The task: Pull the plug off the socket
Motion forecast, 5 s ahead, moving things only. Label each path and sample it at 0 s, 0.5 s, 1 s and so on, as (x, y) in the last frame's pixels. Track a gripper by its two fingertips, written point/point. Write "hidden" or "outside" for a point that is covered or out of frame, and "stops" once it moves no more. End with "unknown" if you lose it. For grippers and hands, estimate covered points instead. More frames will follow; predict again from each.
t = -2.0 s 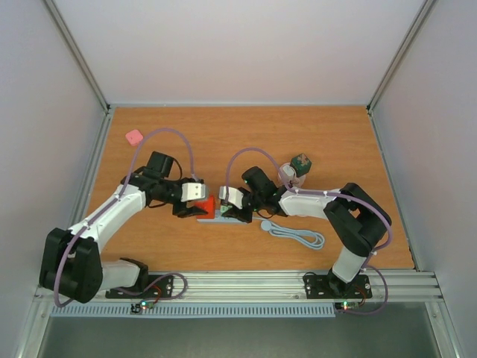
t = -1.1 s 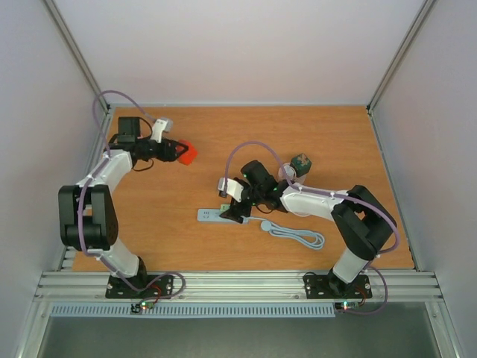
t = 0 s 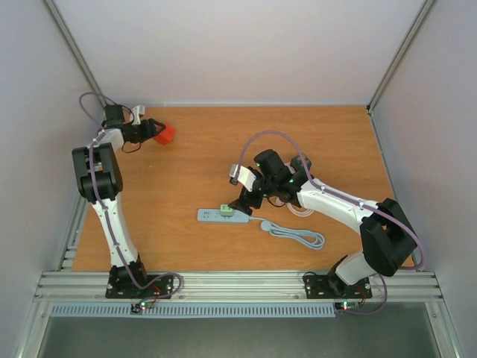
robot's left gripper: (156, 130)/(165, 127) (151, 131)/(164, 126) (142, 117)/(160, 115) (144, 117)/(163, 123) (187, 162)/(193, 182) (201, 190)/(201, 212) (218, 197)/(216, 217) (225, 200)/(223, 217) (227, 202)/(226, 212) (228, 204)/(227, 212) (226, 206)/(225, 214)
robot's right gripper: (233, 207)/(234, 179) (234, 207)/(235, 179) (239, 206)/(241, 178) (251, 219)/(252, 191) (253, 225)/(251, 200) (248, 228)/(245, 209) (245, 224)/(242, 207) (243, 222)/(240, 210) stops

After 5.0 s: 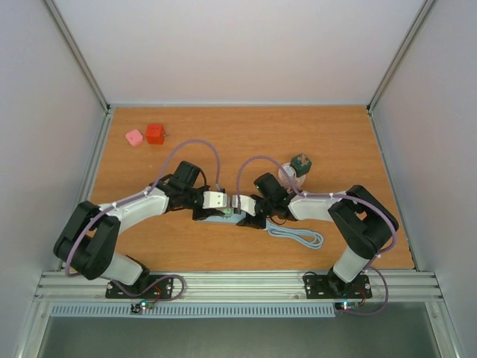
small light green plug: (226, 212) (226, 213) (226, 214) (226, 213) (226, 214) (222, 212) (202, 177) (175, 156) (162, 151) (157, 153) (156, 154)
robot's left gripper: (226, 207)/(225, 214) (226, 208)/(226, 215) (225, 210)/(224, 218) (226, 209)/(226, 216) (226, 211)/(225, 219) (224, 209)/(223, 217) (200, 174)/(202, 180) (171, 148)/(175, 150) (157, 149)/(161, 149) (147, 152)/(164, 149) (147, 142)/(166, 148)
robot's right gripper: (240, 224)/(237, 211) (240, 225)/(237, 213) (239, 226)/(237, 213) (240, 226)/(237, 214) (240, 226)/(237, 213) (240, 224)/(238, 212) (241, 224)/(238, 212) (241, 225)/(239, 213) (242, 225)/(239, 213) (244, 224)/(241, 212) (250, 229)/(245, 212)

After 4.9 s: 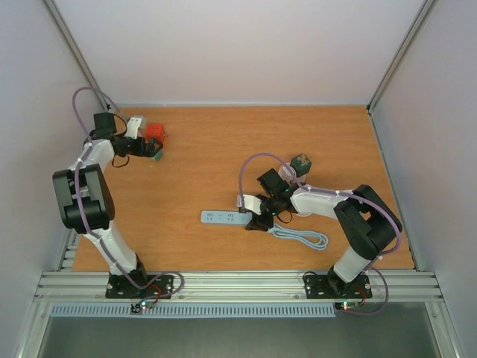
light blue power strip: (227, 218) (227, 218) (242, 220) (256, 218) (262, 217) stops
robot's left gripper: (145, 142)/(164, 146) (176, 161)/(187, 174) (181, 170)/(188, 182) (186, 178)/(191, 189) (185, 175)/(192, 188) (185, 173)/(193, 188) (183, 170)/(192, 185) stops
robot's right gripper: (249, 229)/(245, 213) (263, 225)/(260, 208) (286, 229)/(284, 220) (305, 224)/(303, 215) (307, 213)/(305, 200) (320, 181)/(319, 155) (312, 169)/(304, 145) (308, 174)/(299, 153) (307, 175)/(296, 153) (300, 172)/(291, 155) (295, 174)/(286, 156)

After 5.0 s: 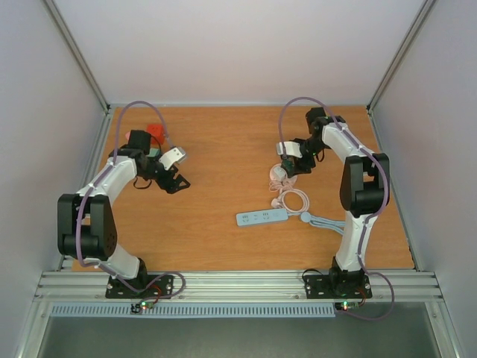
light blue power strip: (262, 217) (258, 225) (260, 233) stops
round pink socket: (283, 176) (264, 179) (238, 191) (220, 201) (218, 204) stops
dark green cube adapter: (292, 165) (273, 169) (248, 180) (230, 192) (227, 196) stops
white charger with thin cable: (279, 172) (260, 174) (234, 184) (215, 194) (212, 198) stops
robot's left gripper: (180, 170)/(190, 186) (180, 170)/(190, 185) (180, 163)/(191, 180) (184, 169)/(193, 188) (186, 171)/(193, 191) (186, 176)/(193, 196) (197, 184)/(200, 202) (211, 191)/(211, 206) (215, 193)/(215, 204) (217, 194)/(217, 205) (214, 191)/(215, 209)
robot's right gripper: (293, 174)/(284, 157) (274, 175)/(268, 157) (247, 189)/(242, 170) (227, 200)/(225, 181) (227, 206)/(222, 179) (230, 208)/(219, 186) (230, 205)/(222, 191) stops

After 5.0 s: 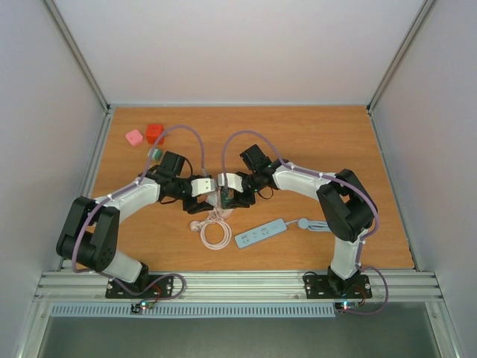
white charger with thin cable: (212, 199) (212, 200) (212, 201) (212, 201) (212, 201) (211, 203) (211, 202) (209, 202) (210, 202) (210, 198) (180, 175)
robot's left gripper: (214, 191)/(215, 209) (215, 193)/(215, 205) (214, 193)/(215, 212) (215, 194)/(216, 207) (215, 196)/(216, 208) (215, 197)/(215, 209) (213, 197)/(214, 208) (211, 198)/(213, 209) (211, 198)/(213, 209) (216, 195)/(216, 208) (191, 176)/(194, 187)

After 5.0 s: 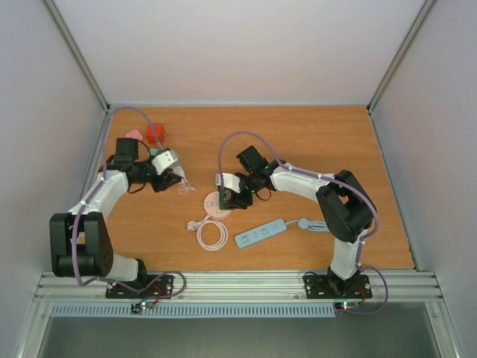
white charger with thin cable: (177, 172) (148, 171) (138, 170) (129, 170) (124, 172) stops
robot's left gripper: (179, 169)/(183, 179) (146, 163)/(154, 171) (135, 163)/(144, 168) (121, 165)/(133, 170) (120, 161)/(142, 170) (138, 144)/(157, 153) (186, 183)/(198, 189) (203, 194)/(211, 198) (208, 198)/(215, 202) stops

